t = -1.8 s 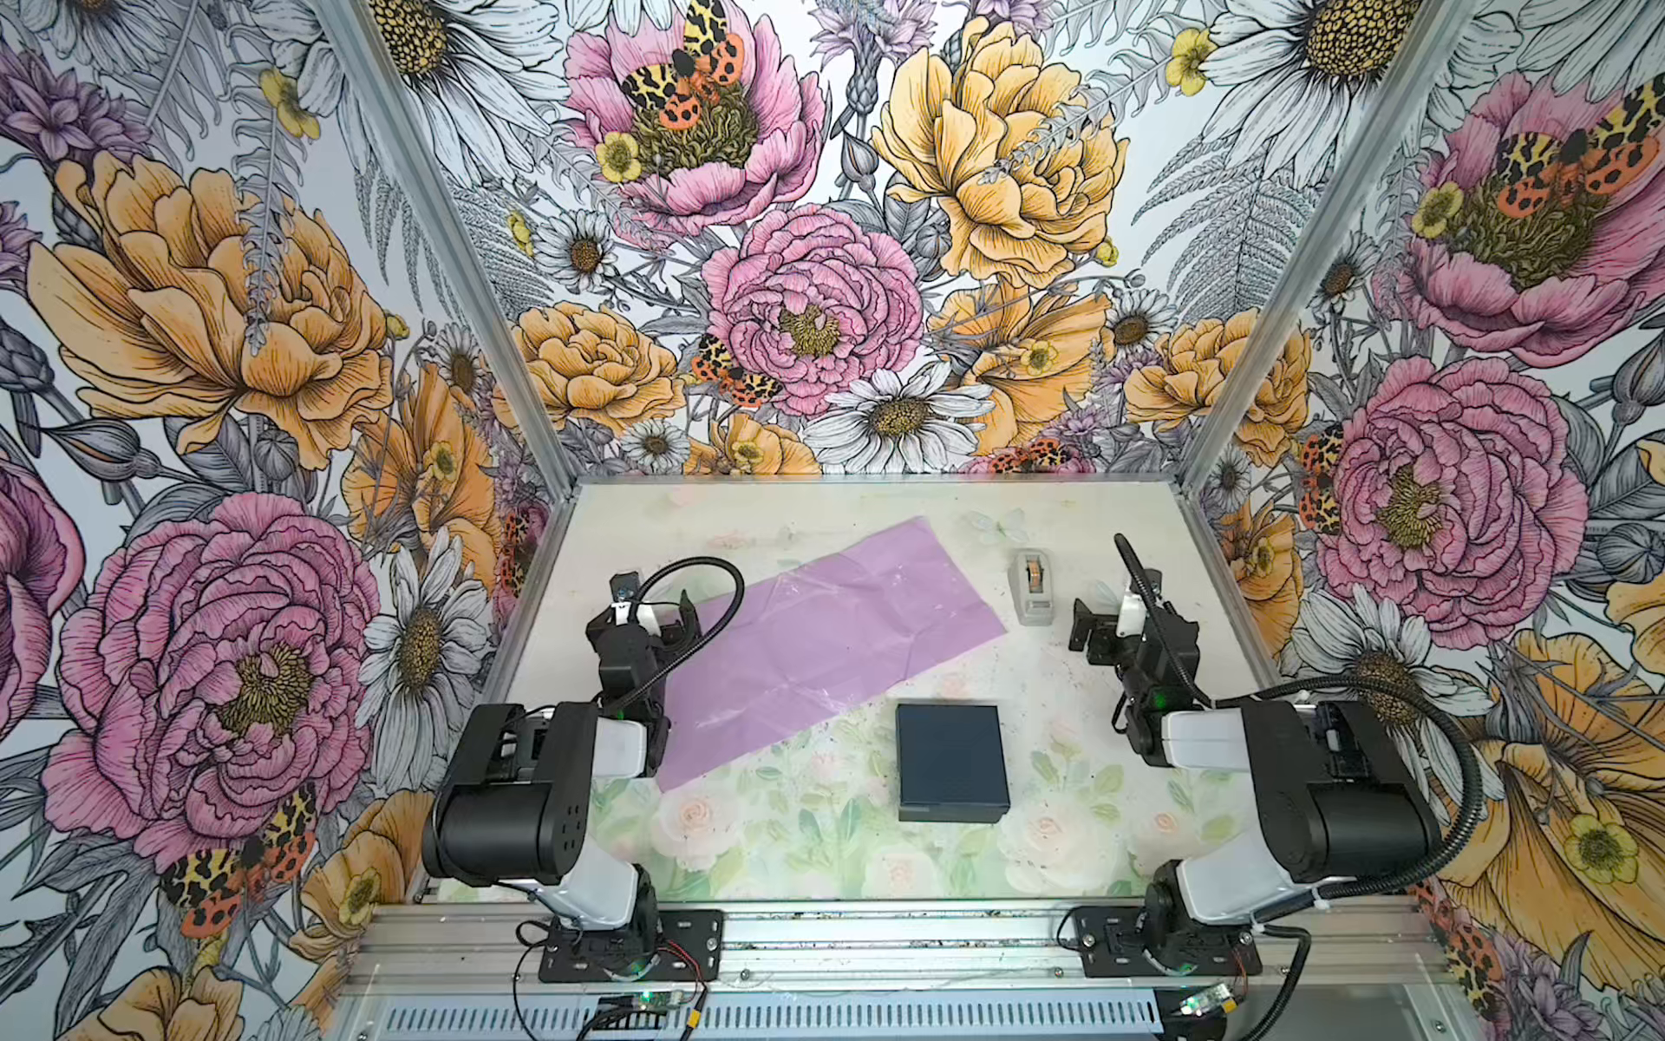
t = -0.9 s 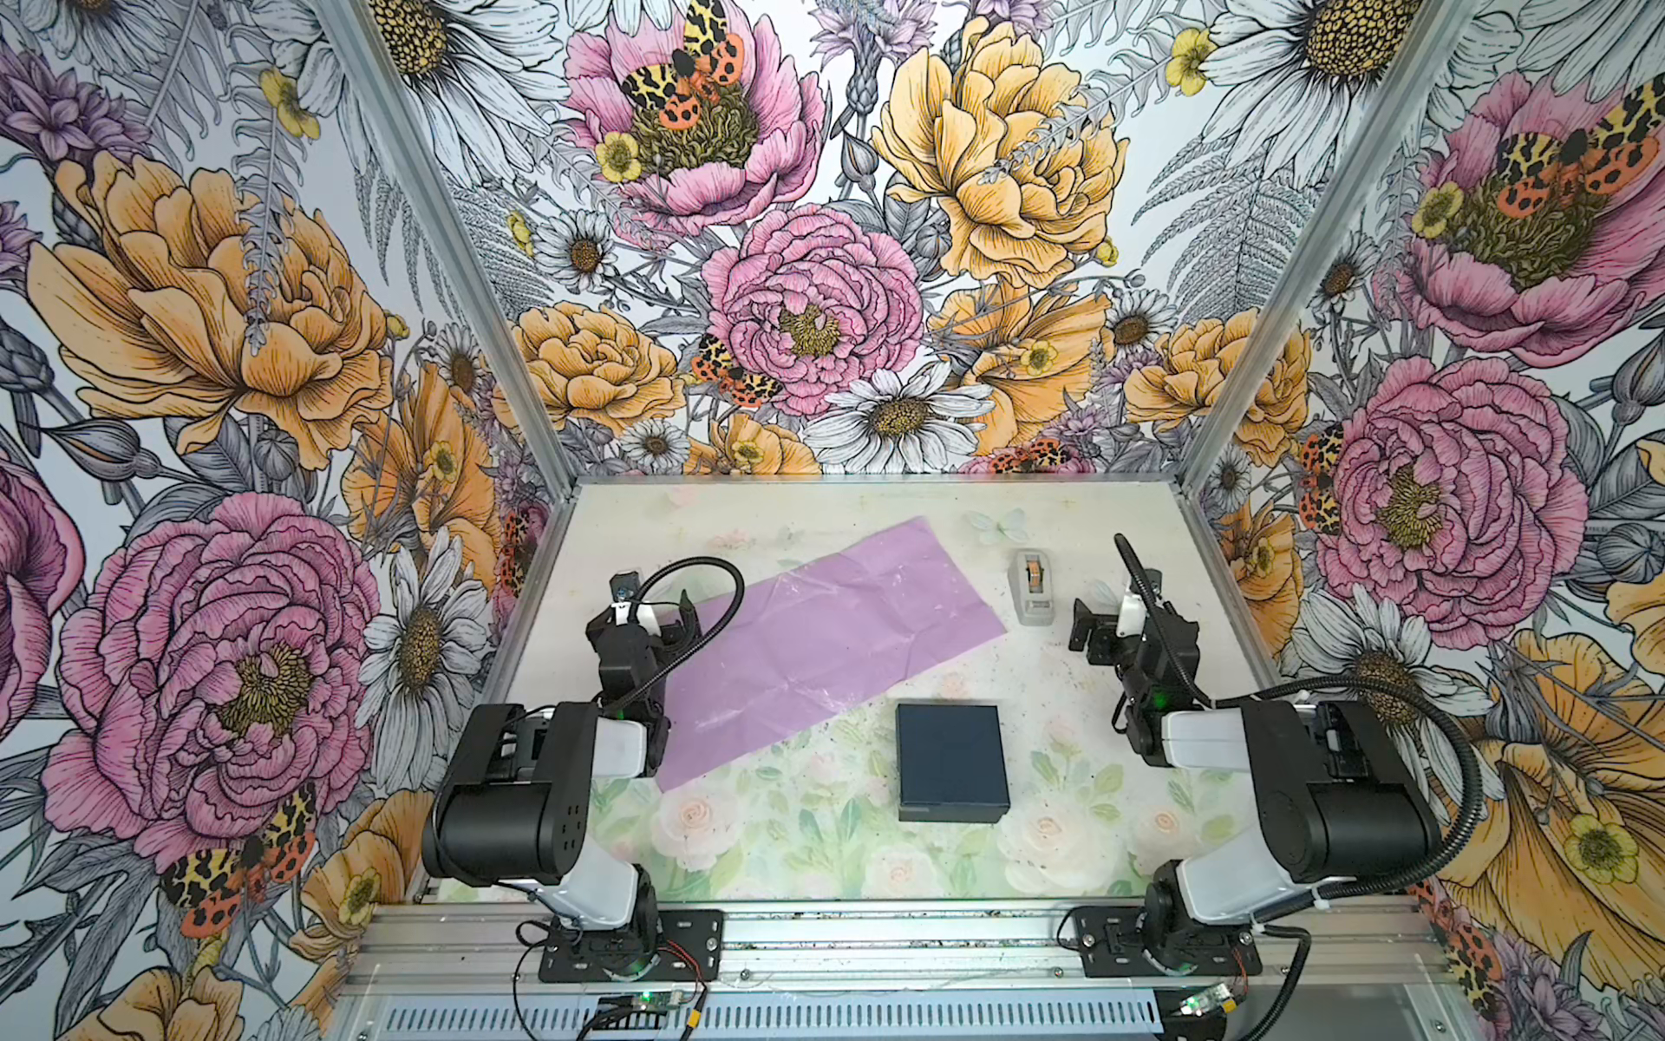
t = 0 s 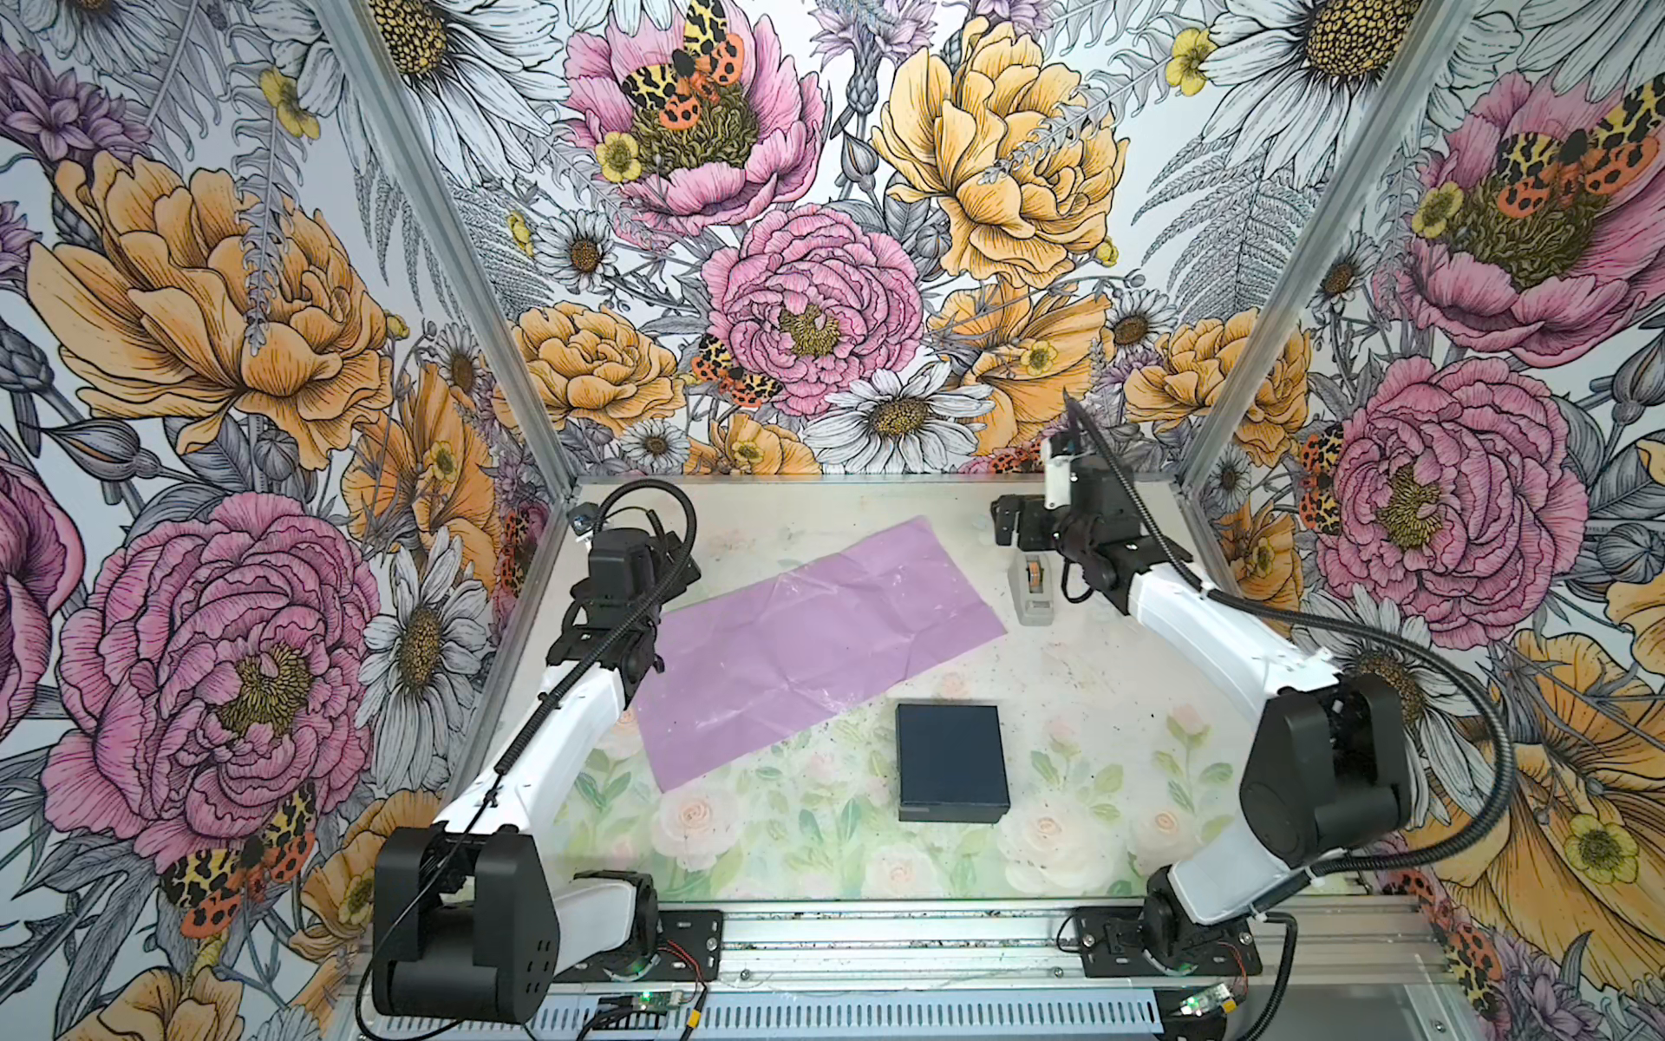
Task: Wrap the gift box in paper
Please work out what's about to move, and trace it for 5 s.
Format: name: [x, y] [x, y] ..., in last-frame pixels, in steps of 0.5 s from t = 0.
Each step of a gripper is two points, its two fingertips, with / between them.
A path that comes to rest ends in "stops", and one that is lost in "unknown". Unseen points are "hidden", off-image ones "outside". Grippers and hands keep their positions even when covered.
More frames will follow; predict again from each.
robot's left gripper: [610, 576]/[671, 542] [596, 668]/[644, 621] [611, 689]/[653, 645] [621, 698]/[662, 655] [644, 645]/[684, 608] [646, 610]/[690, 576] [747, 679]/[793, 654] [842, 753]/[883, 741] [889, 769]/[927, 757] [905, 765]/[930, 756] [903, 755]/[929, 746]
robot's right gripper: [993, 507]/[1055, 506] [915, 570]/[969, 560] [930, 597]/[985, 591] [938, 615]/[991, 612] [956, 642]/[1009, 649] [995, 640]/[1054, 655] [995, 692]/[1039, 708] [992, 760]/[1024, 776] [978, 768]/[1008, 783] [977, 775]/[996, 784] [983, 757]/[997, 764]

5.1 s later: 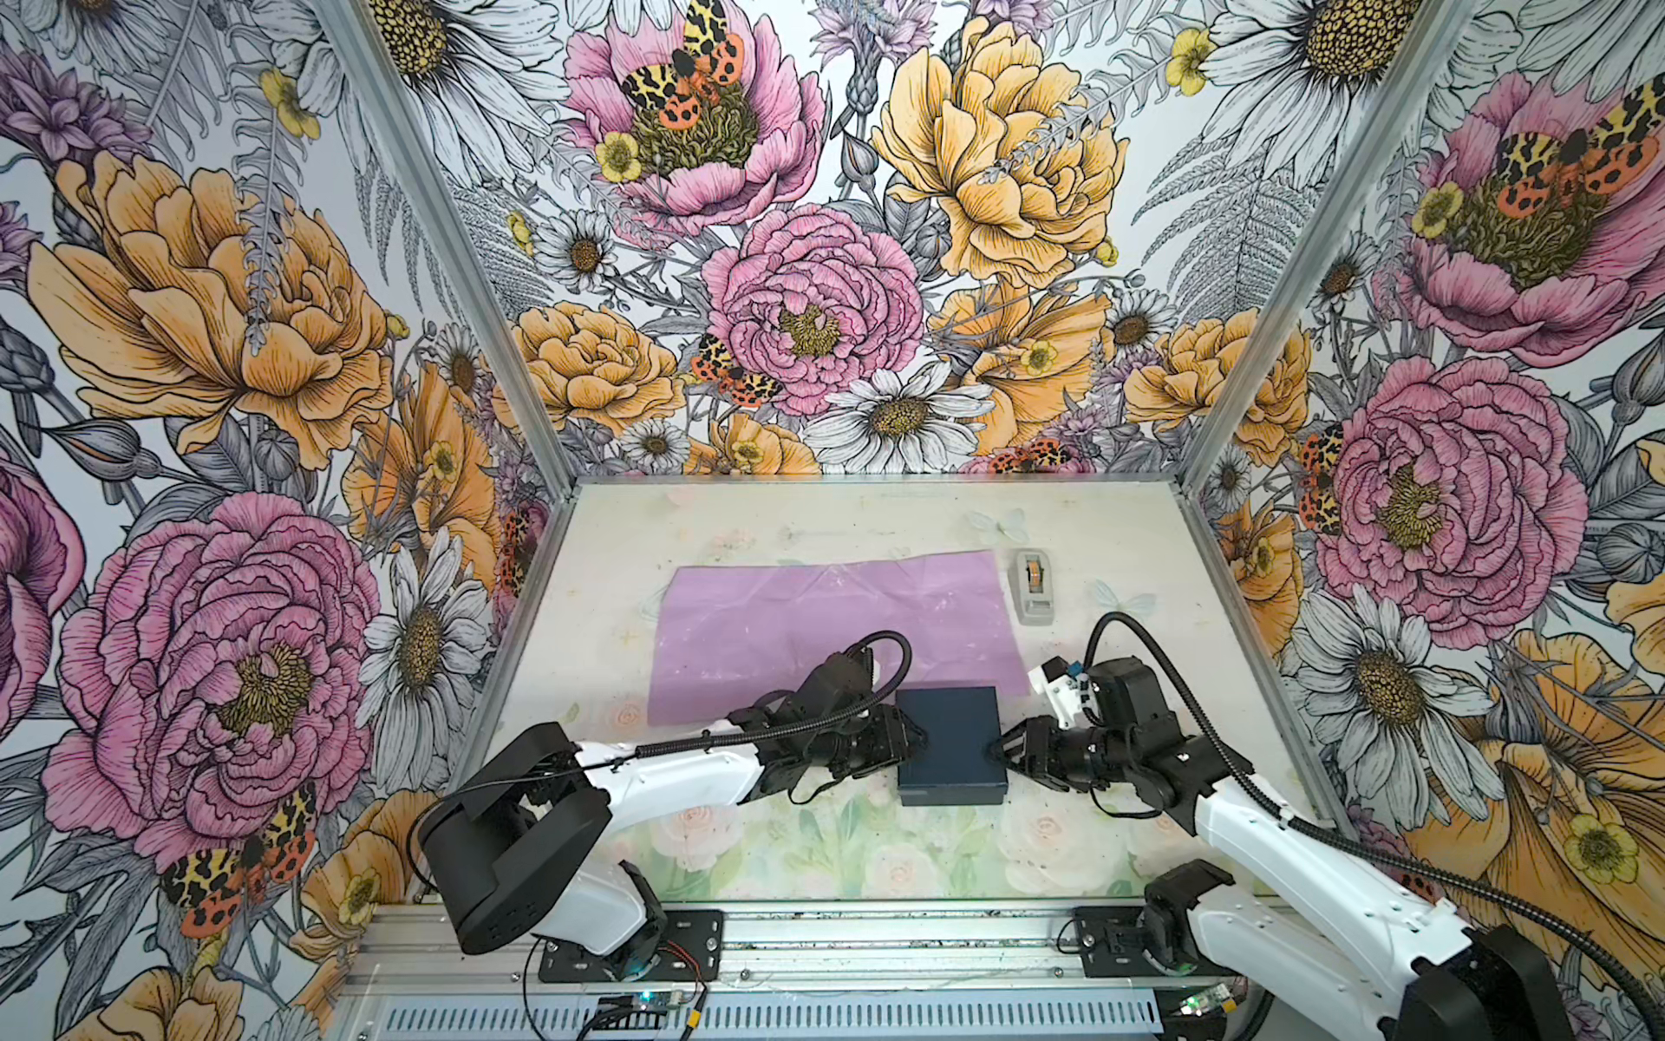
dark blue gift box: [950, 744] [942, 729] [921, 692] [893, 661] [865, 630] [847, 613] stops
robot's left gripper: [903, 751]/[929, 742] [895, 735]/[921, 725] [876, 700]/[900, 688] [847, 661]/[869, 646] [822, 632]/[842, 616] [803, 623]/[822, 608] [801, 628]/[820, 613] [800, 627]/[818, 612] [796, 629]/[815, 614] [785, 619]/[814, 597] [772, 622]/[808, 604]
robot's right gripper: [983, 752]/[997, 759] [976, 737]/[990, 743] [955, 698]/[969, 704] [922, 650]/[935, 657] [893, 616]/[905, 623] [872, 617]/[885, 624] [866, 620]/[884, 629] [864, 623]/[882, 631] [863, 622]/[879, 630] [909, 624]/[935, 638] [1005, 682]/[1032, 708]

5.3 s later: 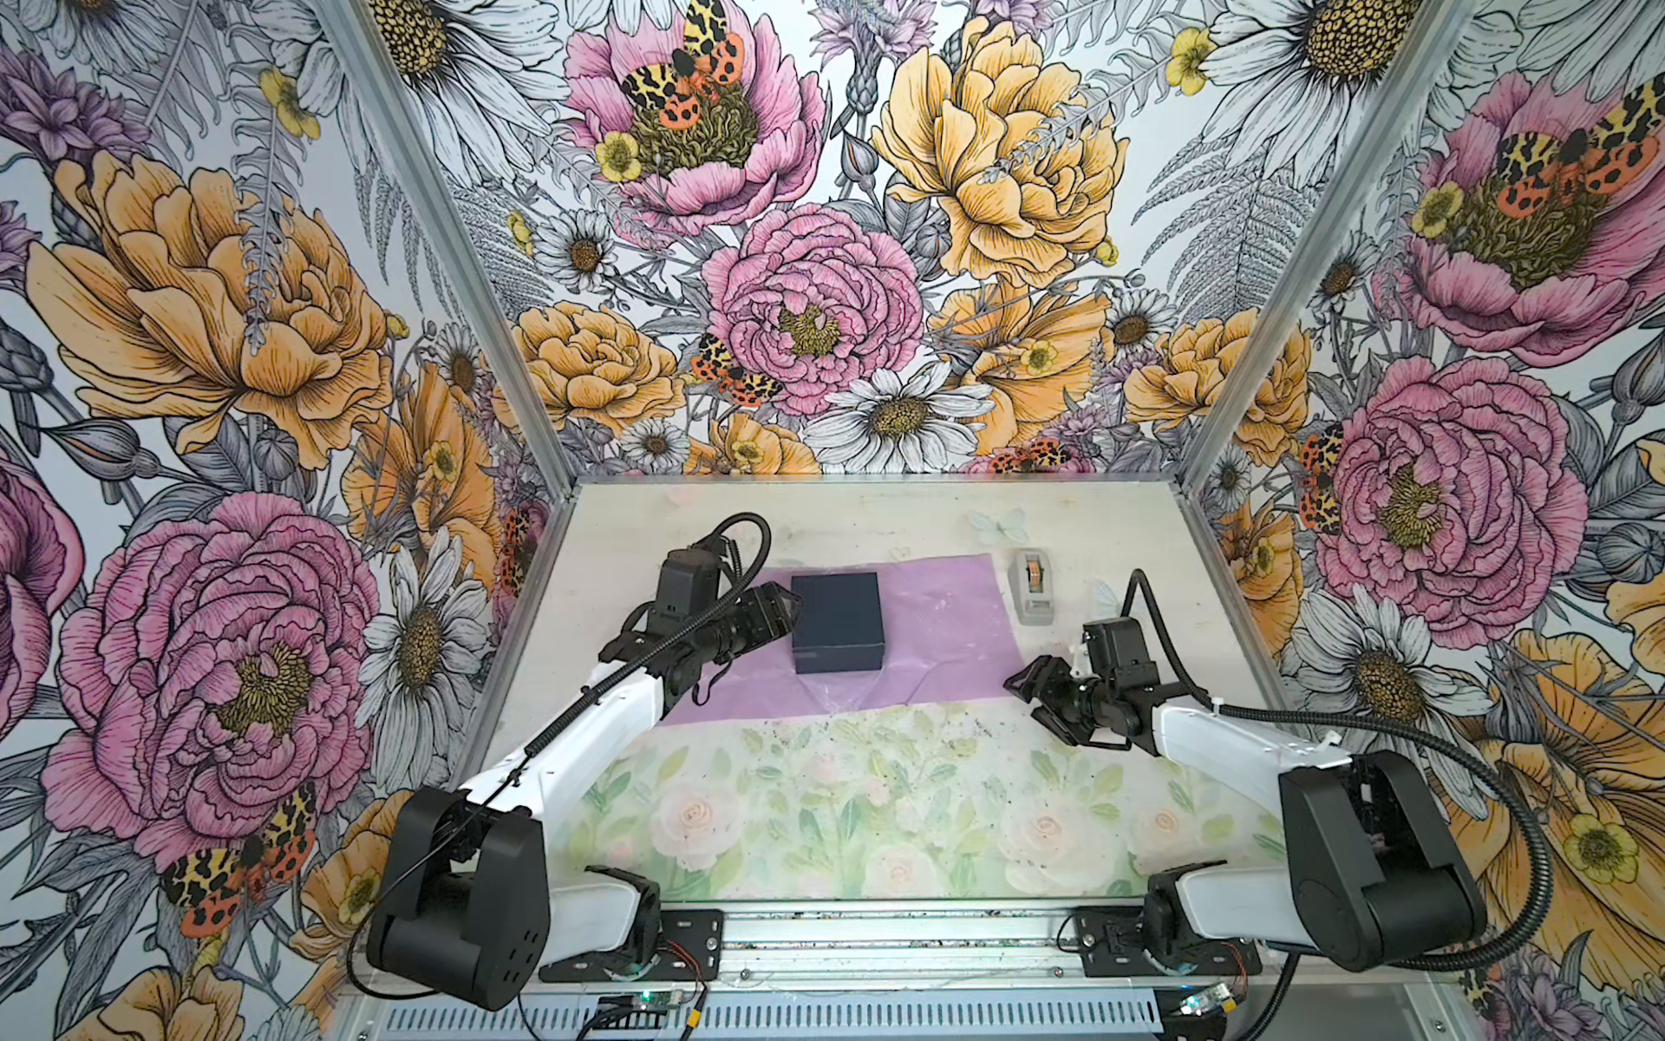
purple and pink wrapping paper: [832, 638] [832, 638] [832, 638] [837, 638] [854, 643] [875, 649] [876, 656] [852, 661] stops
dark blue gift box: [838, 622] [838, 622] [838, 622] [844, 624] [865, 629] [890, 634] [905, 638] stops
robot's left gripper: [764, 621]/[801, 603] [749, 615]/[786, 595] [744, 612]/[781, 592] [743, 612]/[780, 592] [759, 617]/[797, 600] [793, 631]/[832, 615] [808, 608]/[844, 591] [860, 595]/[888, 577] [891, 605]/[912, 586] [903, 601]/[911, 594] [893, 600]/[893, 600]
robot's right gripper: [1008, 684]/[1034, 712] [998, 649]/[1017, 675] [991, 639]/[1004, 653] [1010, 647]/[1010, 647] [1033, 648]/[1033, 648] [1069, 645]/[1070, 645] [1016, 635]/[1016, 635] [953, 640]/[953, 640] [931, 653]/[932, 652] [924, 656]/[925, 656] [919, 645]/[939, 633]

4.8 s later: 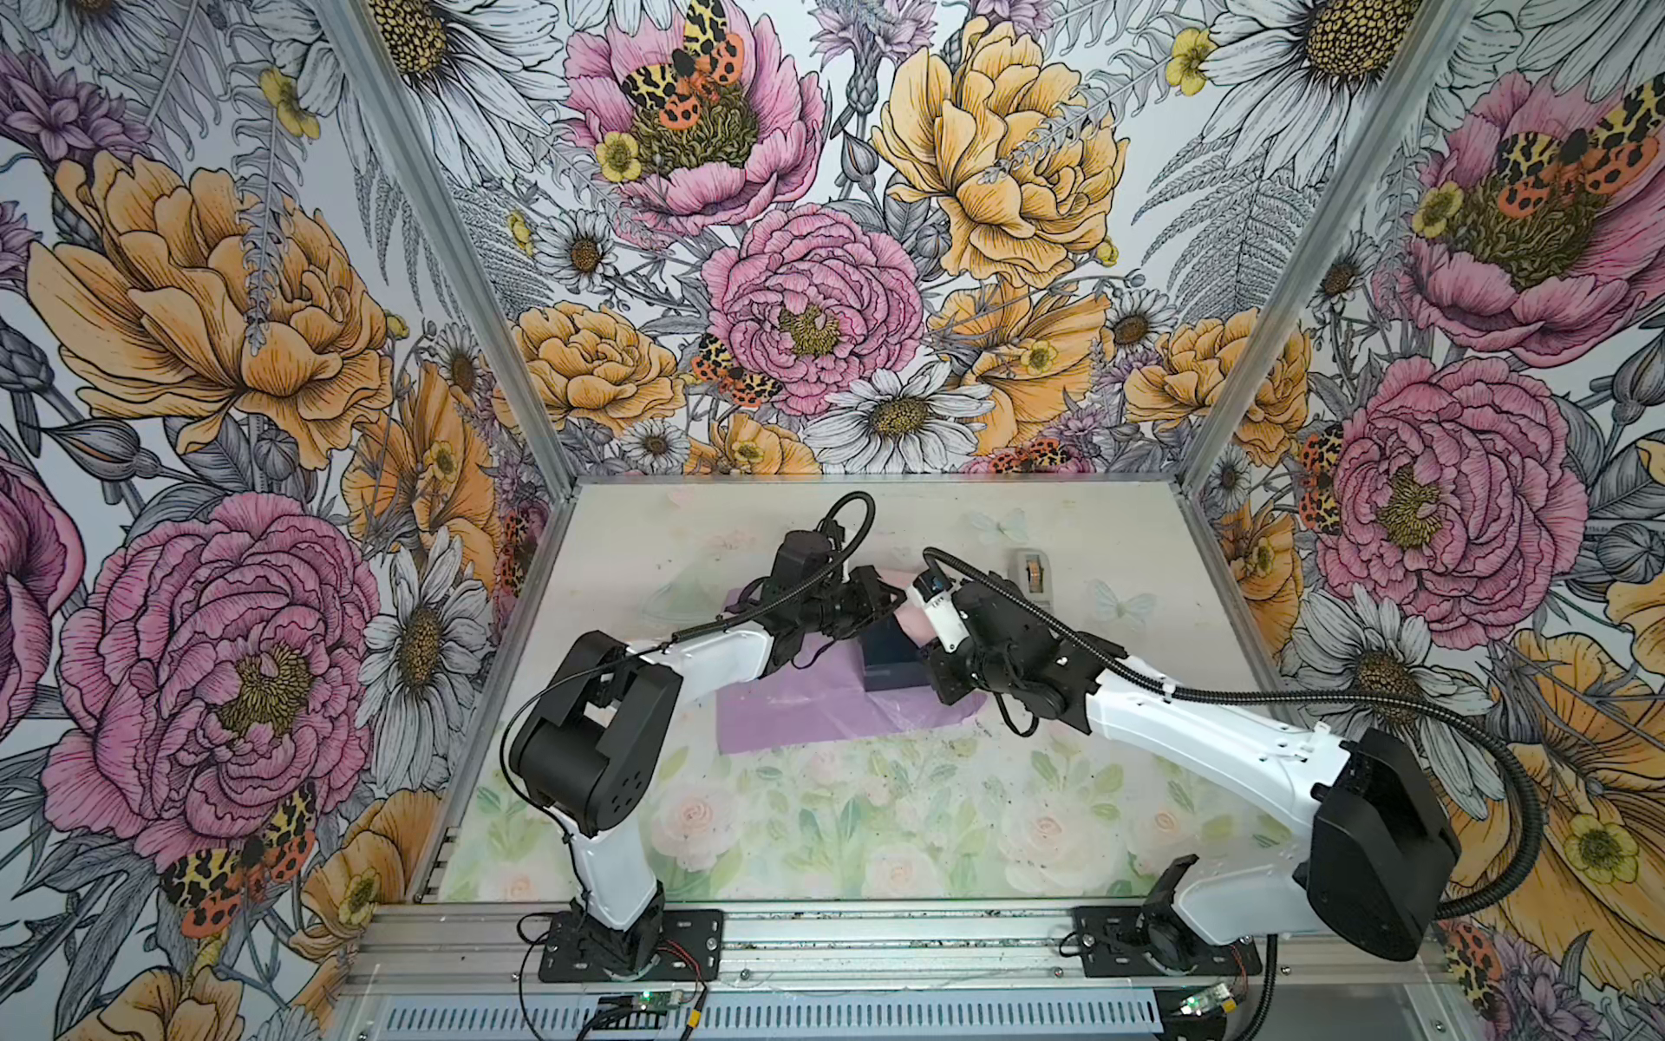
robot's left gripper: [903, 597]/[904, 596] [884, 612]/[884, 612] [864, 616]/[865, 616] [837, 624]/[864, 611] [844, 630]/[867, 619] [856, 628]/[867, 623] [861, 628]/[877, 620] [846, 615]/[875, 595] [865, 596]/[890, 572] [876, 579]/[898, 558] [884, 564]/[895, 555]
robot's right gripper: [918, 655]/[926, 650] [955, 606]/[978, 599] [941, 622]/[966, 618] [931, 638]/[955, 635] [923, 641]/[947, 637] [934, 626]/[966, 625] stops

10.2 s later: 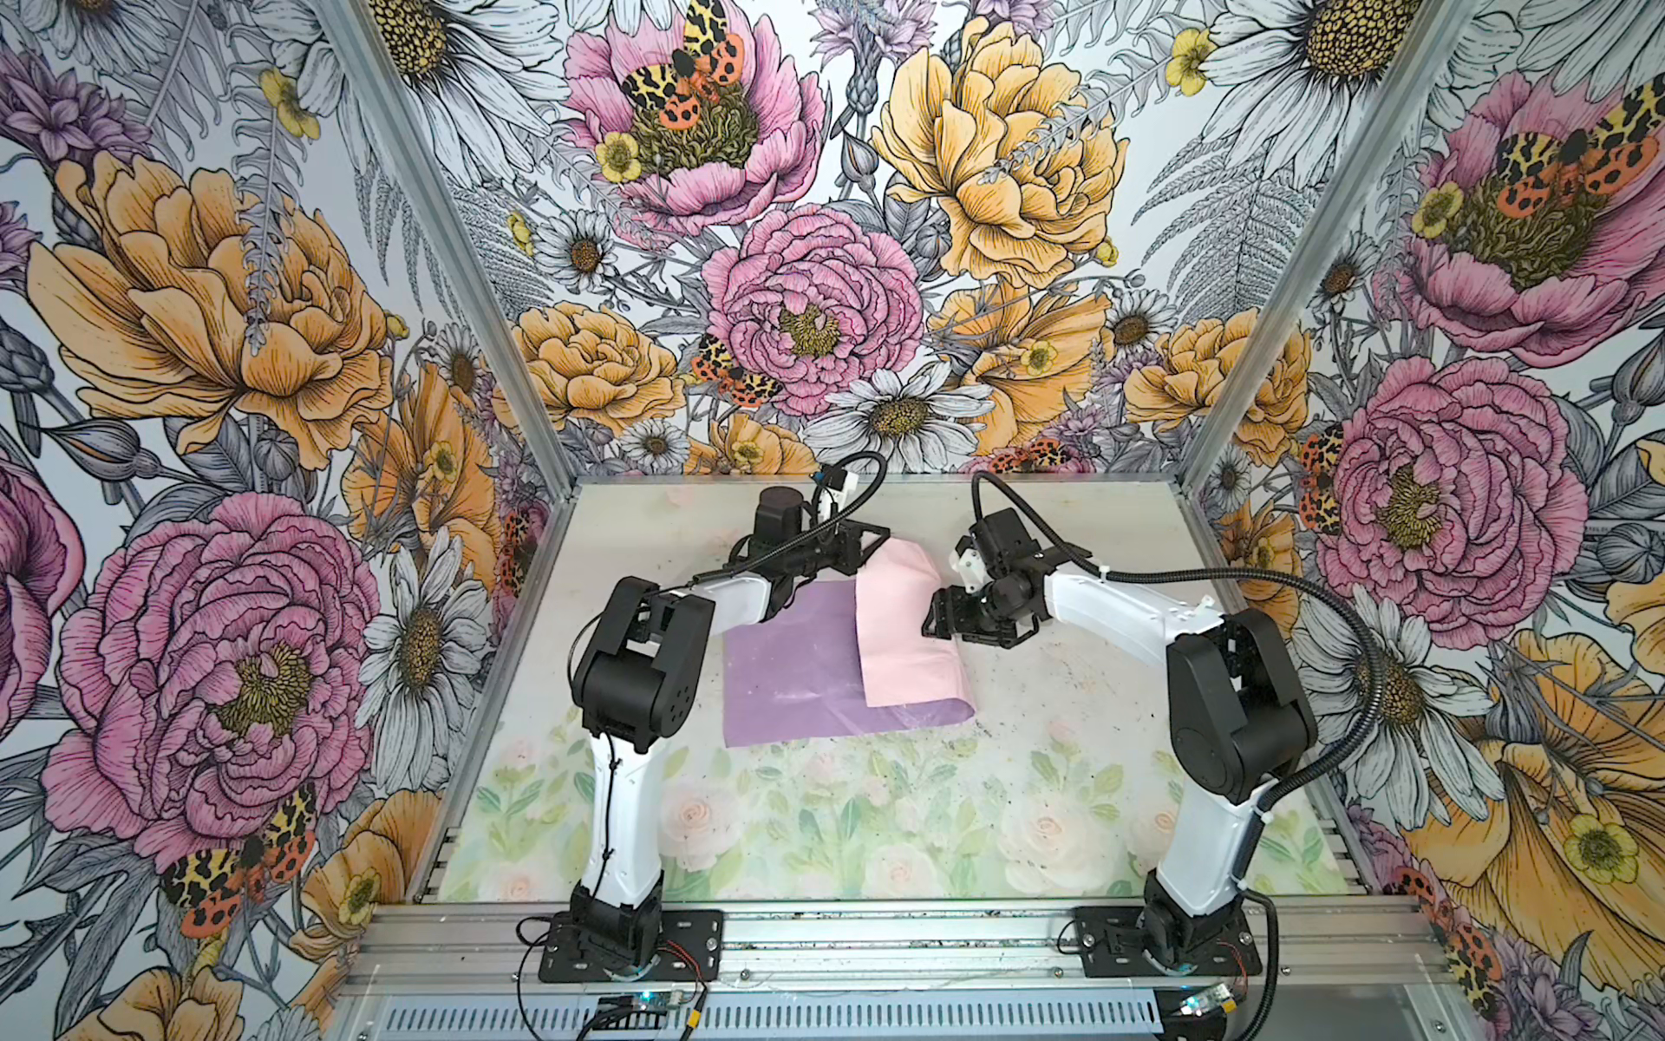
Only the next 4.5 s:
purple and pink wrapping paper: [845, 651] [845, 655] [845, 657] [845, 656] [845, 656] [845, 655] [845, 653] [850, 650] [858, 645] [908, 645]
robot's left gripper: [882, 530]/[889, 532] [832, 531]/[859, 529] [853, 623]/[882, 612] [814, 628]/[844, 613] [707, 728]/[737, 695] [731, 732]/[752, 699] [749, 693]/[768, 664] [759, 671]/[770, 655] [782, 649]/[782, 649] [887, 644]/[888, 644]

